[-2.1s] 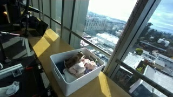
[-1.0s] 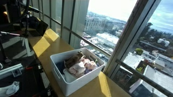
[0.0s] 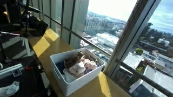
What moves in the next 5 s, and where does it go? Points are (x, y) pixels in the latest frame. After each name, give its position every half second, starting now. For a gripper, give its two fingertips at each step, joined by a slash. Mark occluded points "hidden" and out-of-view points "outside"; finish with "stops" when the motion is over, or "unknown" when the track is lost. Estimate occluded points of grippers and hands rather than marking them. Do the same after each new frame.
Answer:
brown plush animal: (74, 60) (74, 60) (74, 60) (74, 60) (74, 60) (74, 60) (73, 60) (72, 62) (72, 64) (72, 60) (70, 47)
pale pink cloth: (82, 67) (82, 67) (82, 67) (82, 67) (82, 67) (82, 67) (82, 67) (81, 68) (81, 69) (81, 67) (78, 59)
gripper: (18, 30)/(18, 21) (18, 30)/(18, 21) (31, 33)/(29, 25) (60, 34)/(53, 30) (76, 36)/(68, 34) (83, 47)/(75, 44) (85, 58)/(77, 55) (83, 68)/(75, 64) (81, 70)/(75, 66) (78, 65)/(76, 63) (76, 50)/(76, 50)

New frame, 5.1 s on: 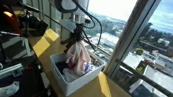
brown plush animal: (69, 44) (63, 23) (51, 14) (53, 28) (55, 42) (56, 50) stops
pale pink cloth: (78, 56) (71, 34) (58, 24) (58, 35) (58, 46) (58, 52) stops
gripper: (77, 44)/(77, 44) (71, 18)/(71, 18) (58, 14)/(58, 14) (59, 33)/(59, 33) (59, 47)/(59, 47) (65, 45)/(62, 43) (76, 33)/(69, 31) (86, 49)/(78, 46) (84, 68)/(77, 63) (81, 75)/(75, 70) (80, 74)/(77, 71)

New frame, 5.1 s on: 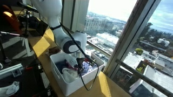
magenta cloth: (74, 65) (71, 59) (72, 36) (62, 14) (57, 1) hidden hidden (57, 24) (56, 31) (56, 39) (56, 45)
purple checked garment: (87, 68) (84, 65) (81, 50) (73, 32) (65, 19) (60, 18) (61, 27) (62, 36) (63, 40) (64, 44) (64, 47)
red and green plush vegetable: (89, 63) (89, 63) (85, 66) (81, 60) (75, 56) (70, 55) stops
gripper: (79, 73)/(77, 71) (77, 61)/(77, 61) (79, 36)/(78, 35) (74, 5)/(74, 5) outside outside outside (62, 19)/(61, 18) (62, 36)/(62, 36) (62, 40)/(62, 40) (59, 46)/(59, 45)

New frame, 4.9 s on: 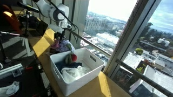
white towel: (74, 74) (74, 74) (74, 74) (74, 74) (74, 74) (74, 74) (74, 74) (74, 74) (74, 73) (73, 71) (73, 69)
white plastic basket: (76, 71) (76, 71) (76, 71) (76, 71) (76, 71) (76, 71) (76, 71) (76, 71) (76, 70) (75, 68) (75, 67)
gripper: (60, 43)/(59, 43) (59, 49)/(58, 48) (65, 40)/(60, 38) (75, 34)/(67, 32) (79, 49)/(72, 46) (78, 58)/(72, 53) (77, 59)/(71, 55) (76, 60)/(71, 55) (75, 60)/(70, 54) (73, 59)/(69, 53) (72, 56)/(70, 53)

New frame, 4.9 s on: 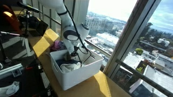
white towel: (72, 69) (73, 72) (74, 72) (74, 73) (75, 73) (75, 73) (75, 73) (75, 73) (74, 74) (74, 73) (74, 65)
gripper: (72, 57)/(70, 53) (73, 56)/(73, 56) (73, 56)/(73, 56) (78, 53)/(78, 53) (84, 41)/(83, 40) (78, 49)/(75, 45) (72, 68)/(66, 61) (69, 74)/(64, 67) (66, 80)/(61, 73) (64, 77)/(62, 74) (68, 64)/(67, 64)

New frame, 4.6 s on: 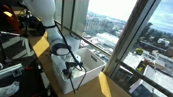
white towel: (74, 72) (75, 64) (75, 44) (76, 24) (71, 29) (65, 37) (60, 45) (61, 48) (62, 48) (64, 47) (64, 46)
dark blue garment: (67, 67) (67, 65) (68, 49) (69, 32) (64, 36) (60, 41) (55, 47) (56, 49) (56, 48) (57, 47) (57, 47)
gripper: (64, 76)/(63, 74) (68, 60)/(68, 60) (72, 37)/(72, 37) (69, 20)/(69, 20) (67, 21)/(67, 21) (59, 30)/(59, 30) (53, 43)/(53, 43) (58, 51)/(57, 50) (65, 46)/(60, 43) (69, 31)/(60, 29) (69, 36)/(61, 34)

